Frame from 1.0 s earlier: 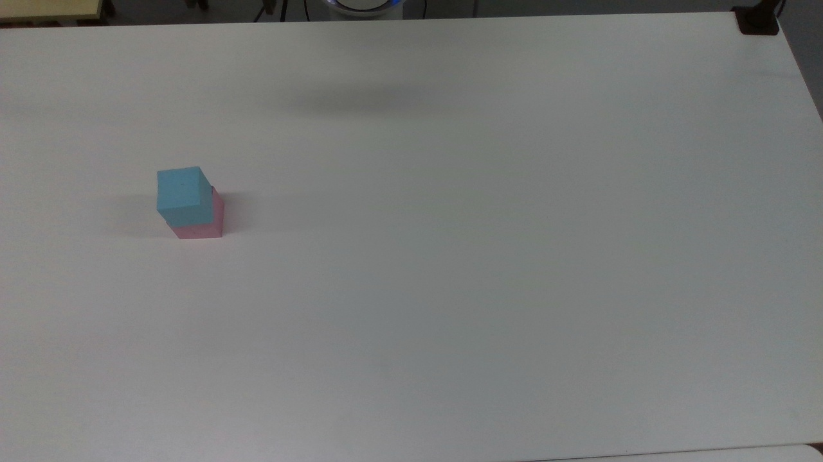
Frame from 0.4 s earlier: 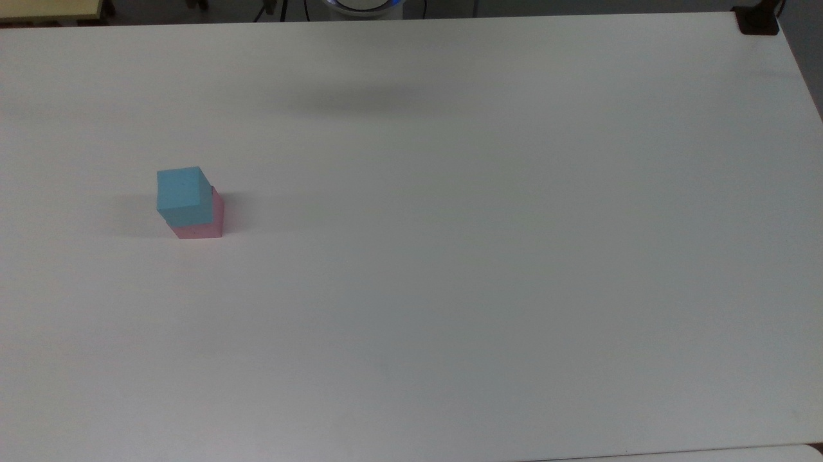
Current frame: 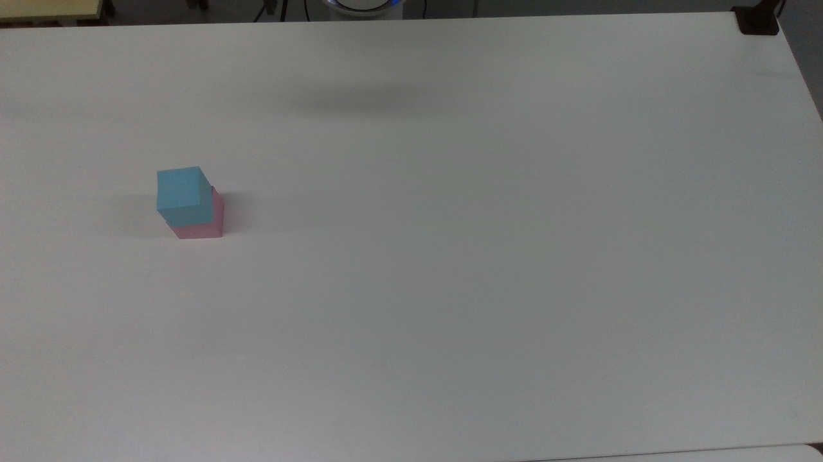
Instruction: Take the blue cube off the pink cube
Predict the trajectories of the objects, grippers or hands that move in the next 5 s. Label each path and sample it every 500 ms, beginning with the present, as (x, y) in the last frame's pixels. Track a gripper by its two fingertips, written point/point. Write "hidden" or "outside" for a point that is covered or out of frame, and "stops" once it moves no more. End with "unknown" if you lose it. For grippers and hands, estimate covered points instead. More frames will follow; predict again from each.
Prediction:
blue cube: (185, 196) (185, 196) (185, 196) (185, 196) (185, 196) (186, 196) (199, 195) (248, 202) (315, 219) (347, 226) (343, 227)
gripper: (193, 3)/(268, 11) (186, 3)/(260, 9) (128, 62)/(201, 51) (131, 131)/(198, 127) (142, 166)/(205, 168) (163, 184)/(218, 187) (167, 183)/(206, 185) (244, 195)/(282, 200) (309, 210)/(345, 214) (333, 218)/(367, 222) (314, 216)/(372, 223)

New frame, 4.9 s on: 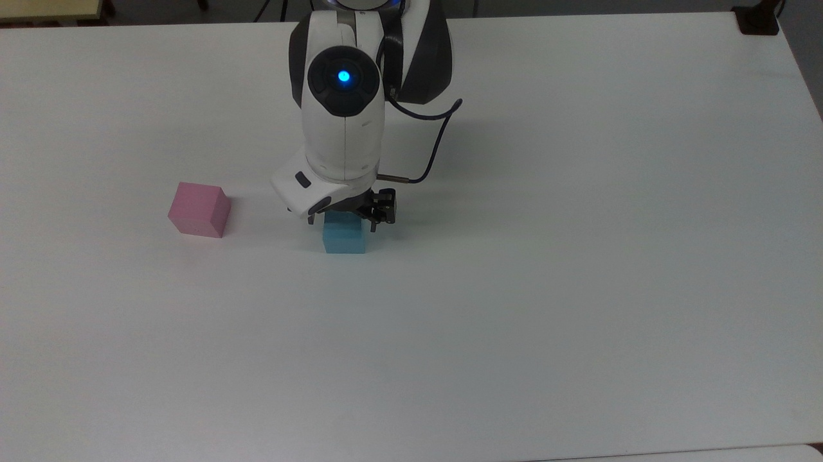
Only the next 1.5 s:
gripper: (317, 216)/(374, 223) (272, 162)/(337, 175) (226, 20)/(301, 36) (200, 7)/(278, 11)

